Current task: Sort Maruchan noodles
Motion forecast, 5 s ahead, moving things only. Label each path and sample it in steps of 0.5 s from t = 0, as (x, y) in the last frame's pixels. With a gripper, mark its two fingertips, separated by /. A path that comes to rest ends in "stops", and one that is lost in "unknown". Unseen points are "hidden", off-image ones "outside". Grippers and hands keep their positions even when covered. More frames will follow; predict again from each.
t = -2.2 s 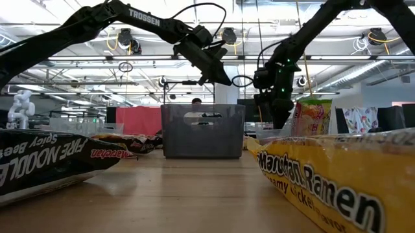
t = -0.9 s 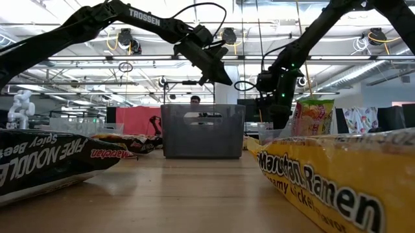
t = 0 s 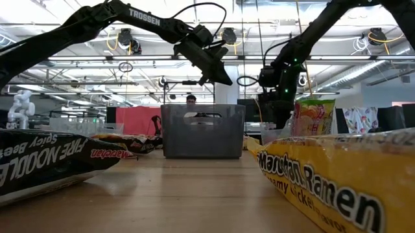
pink and green ramen packet: (278, 139) (277, 129) (279, 116) (282, 112) (283, 111) (283, 106) (283, 101) (283, 100) (283, 100) (281, 113) (279, 128)
robot's left gripper: (232, 84)/(232, 84) (232, 84)/(232, 84) (233, 83)/(233, 83) (234, 83)/(234, 83) (244, 74)/(244, 74) (256, 77)/(258, 75) (262, 75)/(264, 74) (271, 81)/(274, 80) (270, 81)/(273, 81) (273, 82)/(275, 81) (271, 89)/(274, 89)
robot's right gripper: (278, 134)/(278, 134) (278, 120)/(278, 120) (280, 102)/(280, 102) (287, 103)/(287, 103) (287, 103)/(287, 103) (286, 97)/(286, 97) (286, 90)/(286, 90) (286, 90)/(286, 90) (286, 90)/(286, 90) (283, 89)/(283, 89) (282, 89)/(282, 89)

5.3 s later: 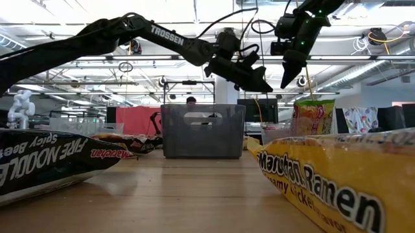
pink and green ramen packet: (278, 138) (278, 138) (278, 138) (278, 138) (278, 138) (278, 138) (279, 138) (281, 128) (286, 113) (287, 108) (288, 105)
robot's left gripper: (270, 90)/(273, 90) (255, 84)/(257, 83) (239, 82)/(241, 81) (235, 83)/(237, 82) (235, 83)/(237, 82) (235, 83)/(237, 82) (235, 83)/(237, 82) (235, 83)/(237, 82) (237, 82)/(239, 81) (257, 77)/(258, 77) (273, 87)/(275, 86)
robot's right gripper: (282, 89)/(282, 89) (280, 96)/(280, 96) (274, 114)/(273, 114) (278, 125)/(278, 125) (280, 125)/(280, 125) (279, 131)/(279, 132) (283, 134)/(282, 134) (284, 120)/(284, 120) (289, 104)/(289, 104) (289, 97)/(289, 97) (289, 95)/(289, 95)

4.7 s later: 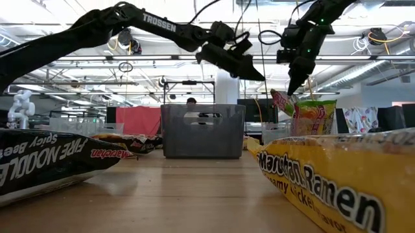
pink and green ramen packet: (288, 106) (288, 105) (288, 105) (288, 105) (288, 105) (288, 105) (289, 104) (289, 104) (287, 106) (285, 104) (272, 109)
robot's left gripper: (265, 78)/(266, 78) (274, 88)/(276, 88) (270, 89)/(272, 89) (272, 87)/(274, 88) (276, 93)/(278, 94) (277, 91)/(279, 92) (277, 93)/(277, 93) (274, 98)/(274, 98) (274, 98)/(274, 98) (275, 88)/(275, 88) (273, 85)/(273, 85)
robot's right gripper: (289, 96)/(289, 96) (289, 95)/(289, 95) (289, 95)/(289, 95) (289, 95)/(289, 95) (289, 95)/(289, 95) (288, 94)/(288, 94) (288, 94)/(288, 94) (287, 90)/(287, 90) (288, 84)/(288, 84) (286, 83)/(286, 83) (284, 80)/(284, 80)

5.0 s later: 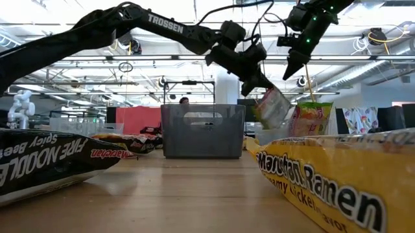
pink and green ramen packet: (272, 109) (277, 110) (282, 111) (289, 116) (295, 120) (296, 117) (293, 115) (290, 112) stops
robot's left gripper: (273, 85)/(273, 85) (284, 83)/(284, 83) (288, 91)/(288, 91) (282, 93)/(282, 93) (291, 101)/(291, 101) (291, 94)/(291, 94) (292, 91)/(292, 91) (290, 89)/(290, 89) stops
robot's right gripper: (284, 80)/(284, 80) (285, 75)/(285, 75) (286, 74)/(286, 74) (286, 74)/(286, 74) (285, 74)/(285, 74) (285, 74)/(285, 74) (285, 74)/(285, 74) (285, 74)/(285, 74) (284, 72)/(284, 72) (291, 78)/(291, 78) (305, 84)/(305, 84)

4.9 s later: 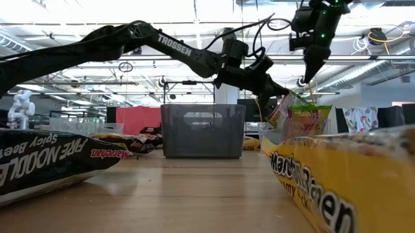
robot's right gripper: (306, 84)/(306, 84) (307, 93)/(306, 93) (307, 104)/(305, 104) (305, 99)/(304, 98) (308, 100)/(307, 100) (307, 104)/(307, 104) (302, 102)/(302, 102) (301, 109)/(301, 109) (301, 110)/(301, 110) (304, 107)/(304, 107) (307, 104)/(307, 104)

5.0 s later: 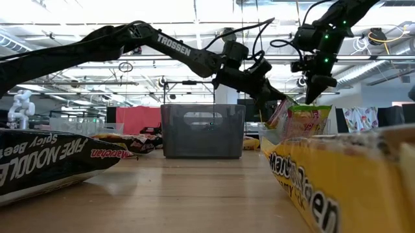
pink and green ramen packet: (287, 116) (287, 116) (287, 116) (287, 116) (286, 117) (290, 118) (296, 121) (297, 120) (297, 119) (294, 121) (293, 122)
yellow creamy chicken ramen packet: (348, 181) (348, 181) (348, 181) (348, 181) (348, 181) (347, 181) (340, 182) (306, 183) (269, 183) stops
robot's left gripper: (286, 96)/(286, 96) (286, 96)/(286, 96) (286, 96)/(286, 96) (286, 96)/(286, 96) (286, 96)/(286, 96) (285, 98)/(285, 98) (285, 100)/(285, 100) (284, 107)/(284, 107) (283, 96)/(283, 96) (283, 102)/(283, 102) (280, 103)/(281, 103)
robot's right gripper: (307, 104)/(307, 104) (306, 105)/(306, 104) (302, 106)/(301, 105) (300, 111)/(299, 110) (300, 114)/(300, 114) (301, 110)/(301, 110) (305, 106)/(305, 106) (307, 102)/(307, 102) stops

